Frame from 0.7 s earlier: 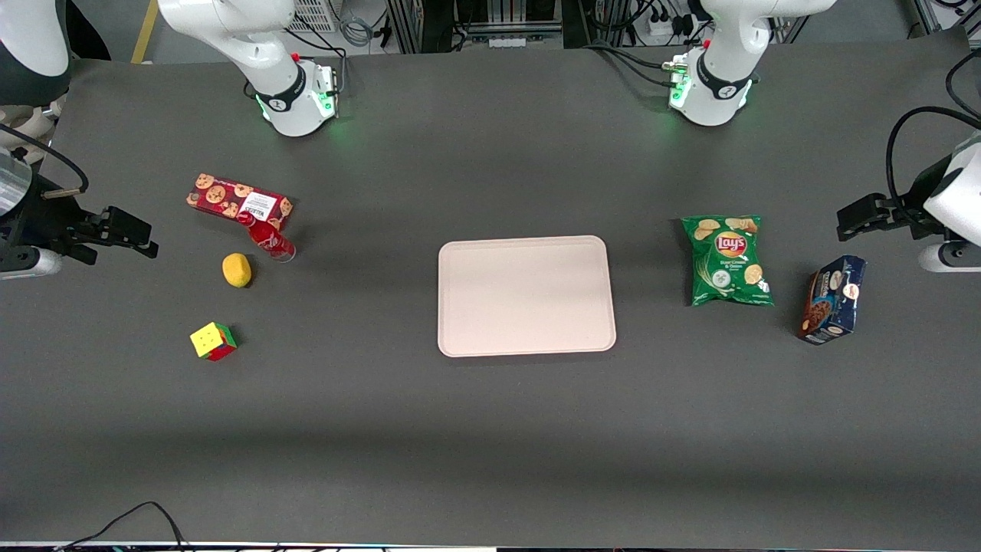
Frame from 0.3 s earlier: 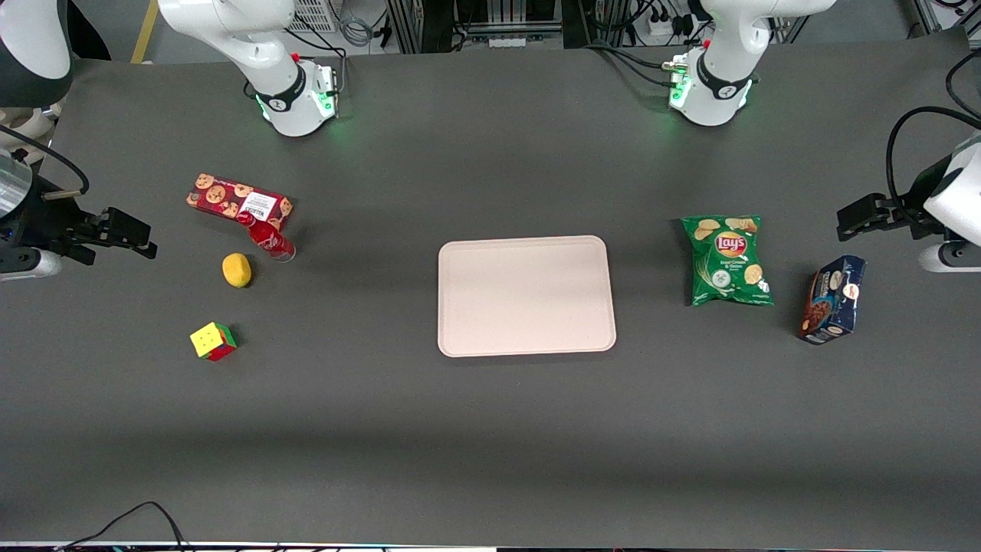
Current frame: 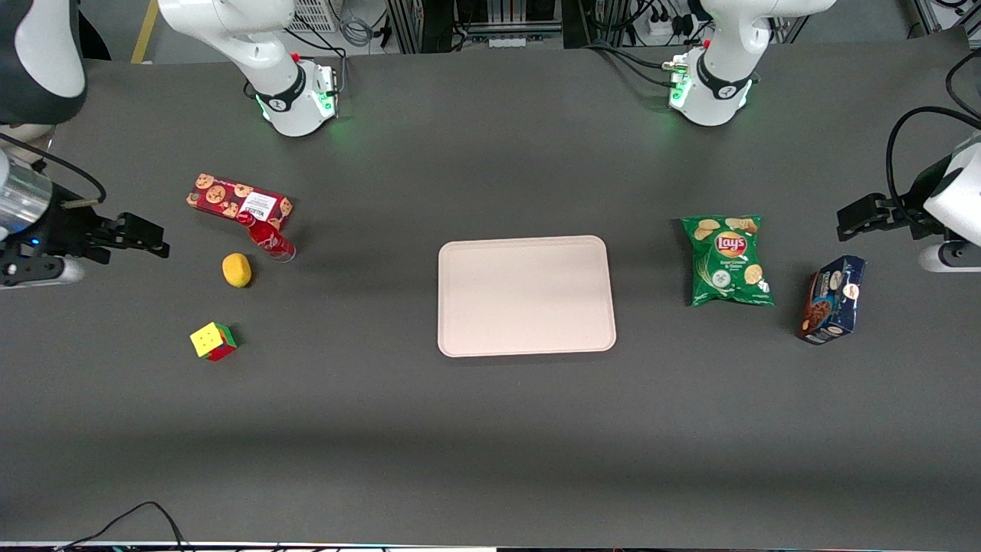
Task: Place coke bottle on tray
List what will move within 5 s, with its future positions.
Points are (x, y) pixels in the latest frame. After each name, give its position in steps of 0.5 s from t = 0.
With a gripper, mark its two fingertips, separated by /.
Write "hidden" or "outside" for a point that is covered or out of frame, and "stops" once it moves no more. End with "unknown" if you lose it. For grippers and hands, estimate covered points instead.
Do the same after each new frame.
red coke bottle: (268, 238) (268, 238) (268, 238) (268, 238) (268, 238) (271, 238) (270, 235) (272, 240) (296, 250) (402, 272) (460, 287)
left gripper: (169, 245)/(167, 256) (233, 230)/(231, 242) (264, 215)/(261, 228) (273, 211)/(270, 223) (273, 210)/(270, 222) (265, 214)/(260, 225) (261, 212)/(257, 224) (263, 213)/(258, 226) (290, 221)/(285, 235) (413, 251)/(403, 267) (474, 272)/(459, 291)

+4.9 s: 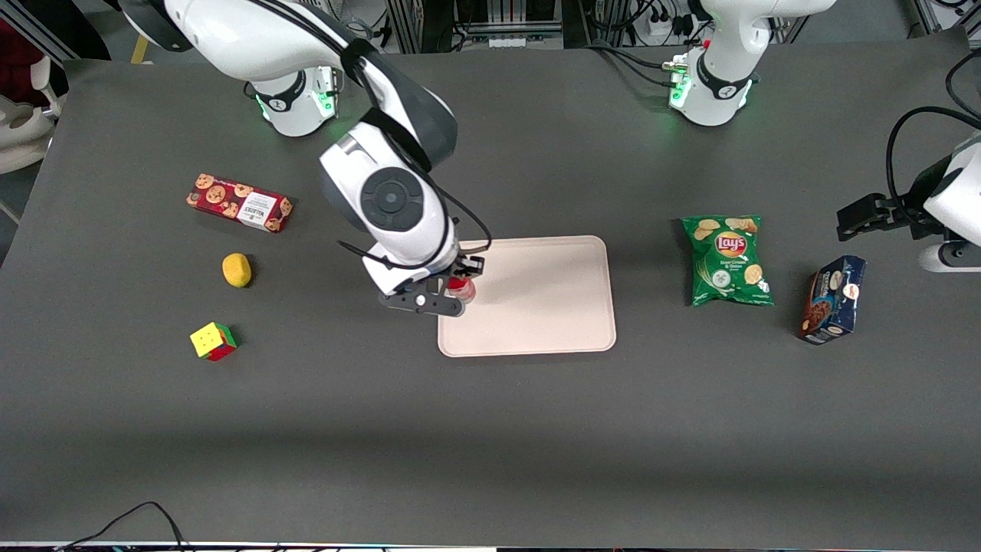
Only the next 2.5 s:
left gripper: (474, 271)/(458, 290) (476, 277)/(459, 294) (479, 283)/(460, 298) (460, 286)/(442, 299) (341, 271)/(330, 284) (239, 259)/(236, 271)

